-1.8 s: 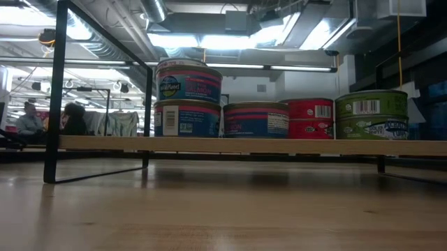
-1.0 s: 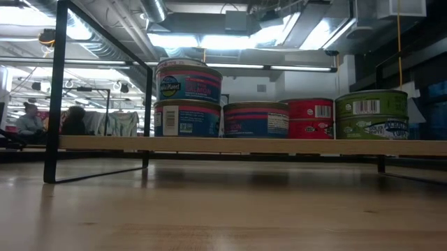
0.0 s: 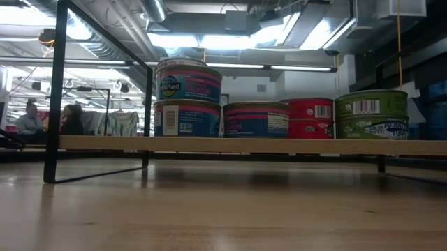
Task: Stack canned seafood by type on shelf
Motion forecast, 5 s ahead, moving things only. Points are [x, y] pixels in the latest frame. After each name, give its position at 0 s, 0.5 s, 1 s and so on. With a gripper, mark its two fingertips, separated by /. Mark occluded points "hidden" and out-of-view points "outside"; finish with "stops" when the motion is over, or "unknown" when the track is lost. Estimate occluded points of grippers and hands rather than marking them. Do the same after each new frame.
wooden shelf with black frame: [255, 122] [255, 122] [255, 122] [255, 122] [255, 122] [255, 122] [255, 122] [255, 122] [254, 122] [249, 122] [244, 123]

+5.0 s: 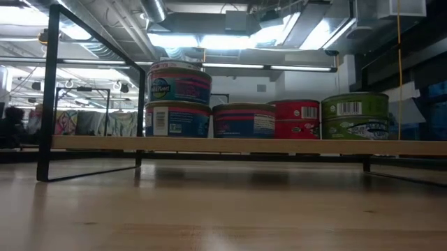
right gripper: outside outside [446, 119]/[446, 108] [446, 135]/[446, 125] [446, 145]/[446, 134] [446, 134]/[446, 123] [446, 112]/[446, 99] outside outside [446, 163]/[446, 137] [446, 139]/[446, 122]

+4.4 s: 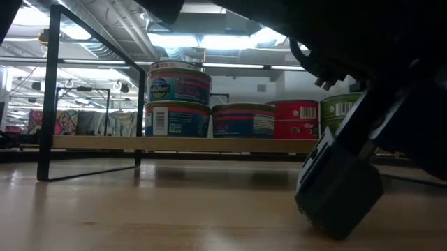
right gripper: [446, 167]/[446, 139] [446, 144]/[446, 125] [446, 134]/[446, 119] [446, 132]/[446, 120] [446, 132]/[446, 122] [446, 132]/[446, 122] [446, 132]/[446, 122] [446, 133]/[446, 123] [446, 137]/[446, 125] [446, 141]/[446, 128] [446, 143]/[446, 129]

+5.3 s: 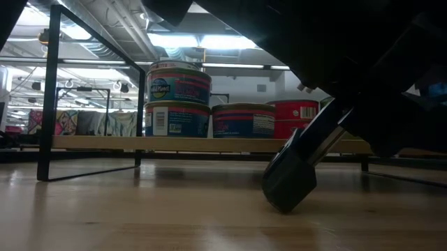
red seafood can: hidden hidden hidden hidden hidden hidden hidden hidden hidden [296, 36] [293, 57]
right gripper: [446, 143]/[446, 129] [446, 136]/[446, 125] [446, 123]/[446, 111] [446, 90]/[446, 76] [446, 63]/[446, 49] outside outside outside outside [301, 25]/[291, 29] [300, 46]/[288, 50]

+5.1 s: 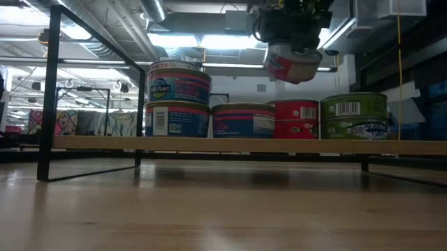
red seafood can: [293, 63] [294, 79] [294, 81] [292, 84] [290, 87] [289, 90] stops
left gripper: outside outside outside outside outside outside outside [117, 2]/[112, 2] [105, 23]/[101, 24] [109, 46]/[105, 49] [117, 70]/[114, 73]
right gripper: [300, 52]/[288, 56] [300, 70]/[288, 73] [300, 73]/[288, 75] [296, 77]/[288, 77] [294, 75]/[287, 71] [292, 70]/[285, 60] [291, 64]/[283, 49] outside [349, 39]/[353, 33] [350, 61]/[353, 52] [351, 89]/[353, 76]

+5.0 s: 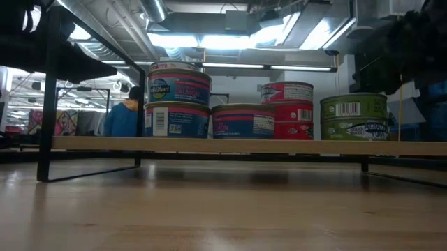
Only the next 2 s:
right gripper: [351, 89]/[353, 76] [350, 89]/[346, 75] [349, 89]/[342, 74] stops

